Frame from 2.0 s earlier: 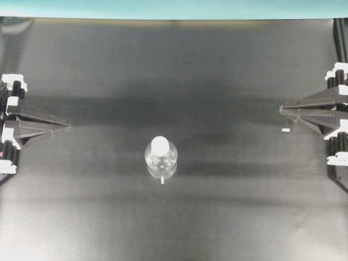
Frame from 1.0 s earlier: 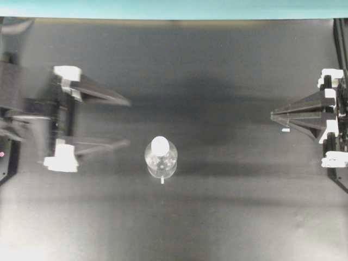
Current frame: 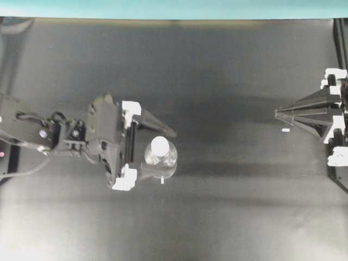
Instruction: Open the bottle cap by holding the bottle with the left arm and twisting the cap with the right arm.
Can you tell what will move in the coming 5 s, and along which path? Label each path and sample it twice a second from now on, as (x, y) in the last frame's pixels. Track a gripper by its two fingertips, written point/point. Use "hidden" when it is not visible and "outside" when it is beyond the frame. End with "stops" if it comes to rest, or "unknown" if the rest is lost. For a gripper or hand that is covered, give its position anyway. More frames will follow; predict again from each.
robot's left gripper: (182, 126)/(180, 167) (180, 138)/(178, 176) (178, 141)/(176, 177) (174, 144)/(173, 176) (173, 149)/(171, 178) (172, 150)/(170, 179) stops
robot's right gripper: (282, 116)/(282, 111) (282, 116)/(282, 110) (278, 135)/(278, 122) (246, 157)/(249, 124) (164, 175)/(177, 146) (140, 140)/(167, 121) (144, 156)/(169, 134) (149, 156)/(173, 136) (154, 154)/(169, 140) (161, 158)/(162, 137) (164, 157)/(154, 138)

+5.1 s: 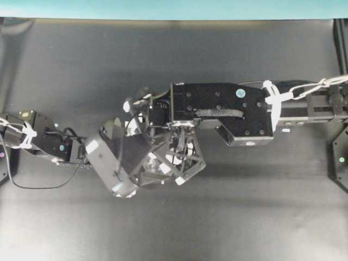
robot's right gripper: (163, 156)/(151, 138) (165, 153)/(150, 138) (169, 155)/(154, 137) (168, 158)/(152, 121) (147, 158)/(170, 125) (142, 160)/(171, 136) (150, 161)/(176, 138) (152, 157)/(172, 140) (155, 156)/(166, 139) (161, 157)/(155, 137) (167, 155)/(154, 138)

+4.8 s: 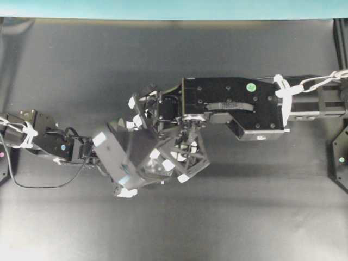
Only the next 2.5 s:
robot's right gripper: (164, 156)/(153, 138) (168, 154)/(153, 139) (170, 154)/(155, 139) (173, 162)/(149, 129) (184, 160)/(178, 118) (186, 162)/(190, 122)

